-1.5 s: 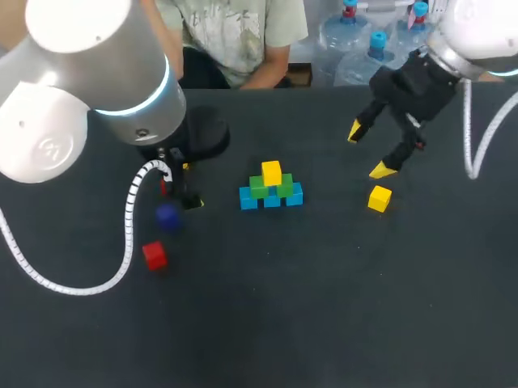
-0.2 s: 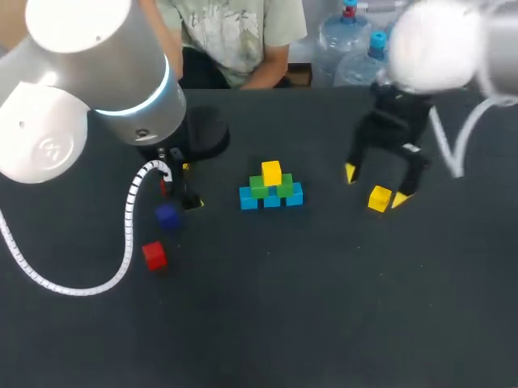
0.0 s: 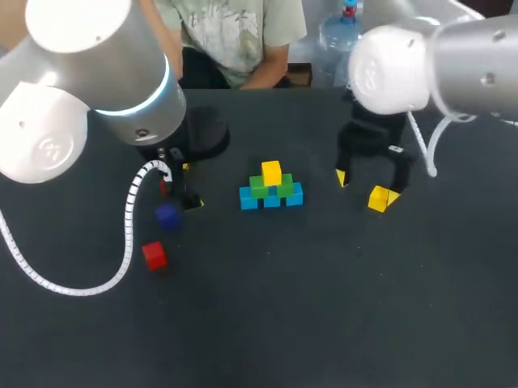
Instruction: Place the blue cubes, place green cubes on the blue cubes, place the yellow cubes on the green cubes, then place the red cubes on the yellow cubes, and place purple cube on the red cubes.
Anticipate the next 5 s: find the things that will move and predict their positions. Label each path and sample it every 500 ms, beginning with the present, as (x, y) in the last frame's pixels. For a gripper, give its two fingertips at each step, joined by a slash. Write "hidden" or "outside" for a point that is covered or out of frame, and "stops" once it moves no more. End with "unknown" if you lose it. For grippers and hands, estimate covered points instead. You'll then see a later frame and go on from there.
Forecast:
yellow cube: (380, 199) (380, 199) (380, 199) (378, 198) (373, 197) (359, 188) (338, 176) (322, 176) (323, 178) (311, 172) (300, 162)
robot's right gripper: (388, 203)/(346, 185) (399, 195)/(358, 179) (395, 201)/(356, 183) (390, 204)/(362, 189) (388, 203)/(360, 189) (372, 198)/(359, 191) (347, 179)/(338, 170) (335, 183)/(327, 172) (337, 189)/(331, 178) (319, 179)/(313, 167) (311, 170)/(305, 158)

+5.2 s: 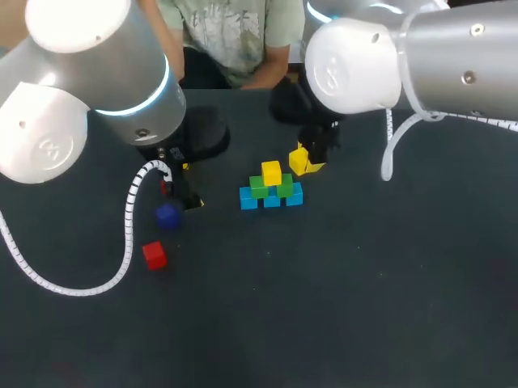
yellow cube: (299, 162) (309, 155) (311, 154) (301, 162) (293, 168) (290, 169) stops
robot's right gripper: (311, 170)/(304, 158) (319, 166)/(315, 155) (320, 170)/(319, 159) (307, 179)/(308, 167) (301, 177)/(301, 165) (298, 179)/(298, 168) (298, 180)/(298, 168) (297, 180)/(298, 168) (297, 182)/(297, 170) (296, 182)/(296, 170) (295, 191)/(295, 158)

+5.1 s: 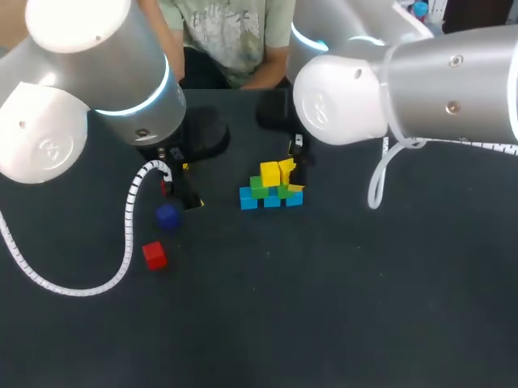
robot's right gripper: (295, 189)/(295, 155) (324, 180)/(323, 152) (321, 174)/(321, 171) (312, 176)/(312, 175) (310, 177)/(309, 176) (309, 178)/(309, 178) (309, 181)/(309, 180) (307, 181)/(307, 181) (309, 182)/(309, 182) (309, 178)/(309, 178) (308, 178)/(308, 178)

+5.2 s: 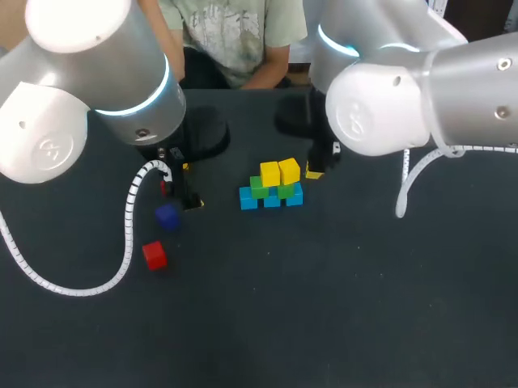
robot's right gripper: (312, 176)/(312, 175) (311, 165)/(311, 165) (307, 169)/(307, 168) (308, 173)/(308, 172) (307, 177)/(307, 176) (308, 175)/(308, 174) (313, 166)/(313, 166) (307, 163)/(307, 163) (302, 167)/(302, 166) (303, 169)/(303, 169) (303, 172)/(303, 172)

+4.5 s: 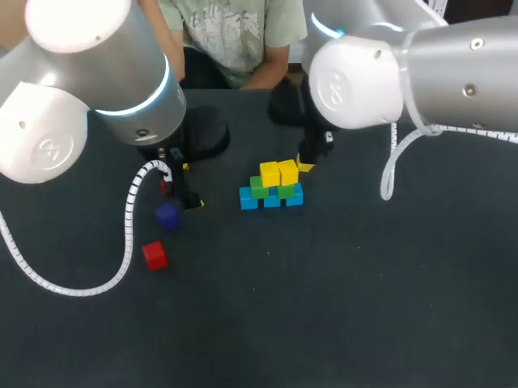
robot's right gripper: (303, 169)/(303, 169) (303, 172)/(303, 172) (307, 176)/(307, 176) (306, 177)/(306, 177) (304, 179)/(304, 178) (312, 174)/(312, 174) (344, 161)/(344, 160) (363, 160)/(363, 160) (366, 165)/(360, 149) (372, 173)/(359, 137) (377, 165)/(365, 129)

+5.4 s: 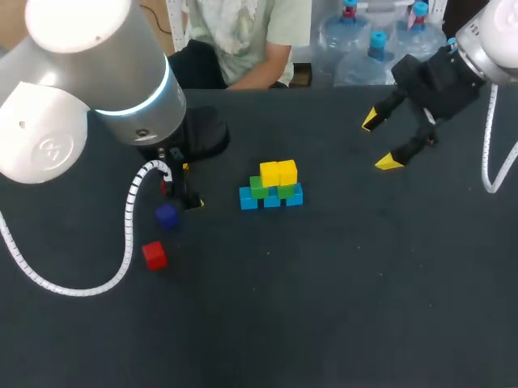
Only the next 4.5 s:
robot's left gripper: (191, 156)/(196, 202) (183, 152)/(187, 199) (193, 136)/(196, 179) (181, 136)/(181, 174) (186, 138)/(185, 173) (182, 140)/(181, 173) (185, 142)/(185, 173) (182, 146)/(182, 177) (181, 145)/(181, 177) (182, 138)/(182, 169)

